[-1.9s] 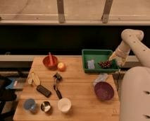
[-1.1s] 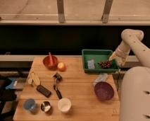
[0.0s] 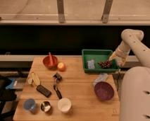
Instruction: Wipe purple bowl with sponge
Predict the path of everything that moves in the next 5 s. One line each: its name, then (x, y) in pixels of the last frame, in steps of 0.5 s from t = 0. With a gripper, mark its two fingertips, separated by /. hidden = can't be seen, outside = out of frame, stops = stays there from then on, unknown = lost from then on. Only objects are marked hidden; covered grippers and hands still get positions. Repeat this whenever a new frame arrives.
robot's right gripper: (111, 60)/(124, 64) (111, 59)/(124, 63) (105, 56)/(117, 59) (99, 59)/(112, 61) (96, 62)/(108, 63) (93, 63)/(105, 63) (90, 64)/(102, 63) (90, 63)/(101, 63) (89, 65)/(99, 65) (88, 67)/(98, 68) (91, 68)/(94, 68)

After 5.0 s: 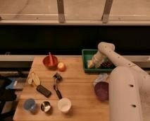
light blue sponge: (91, 64) (92, 63) (96, 60) (103, 61) (104, 68) (104, 75) (105, 77) (105, 78) (105, 85) (105, 86) (105, 88)
robot's right gripper: (91, 68)/(94, 68) (94, 66)/(95, 66) (98, 63)/(99, 63) (106, 64)/(106, 64) (107, 71)/(108, 71) (108, 78)/(109, 78) (108, 81)/(109, 81) (108, 81)/(109, 81) (109, 87)/(110, 87) (110, 92)/(111, 93) (112, 93)/(113, 94)

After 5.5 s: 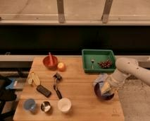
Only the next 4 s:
light blue sponge: (105, 89) (106, 89) (107, 89) (106, 90) (105, 92) (108, 89) (102, 87) (104, 87) (106, 86)
robot's right gripper: (109, 93)/(110, 93) (108, 95)/(109, 95) (113, 95)/(114, 95) (108, 91)/(109, 92) (108, 95)/(109, 95) (112, 92)/(113, 93) (106, 90)/(107, 90) (109, 95)/(110, 95) (113, 91)/(114, 91)

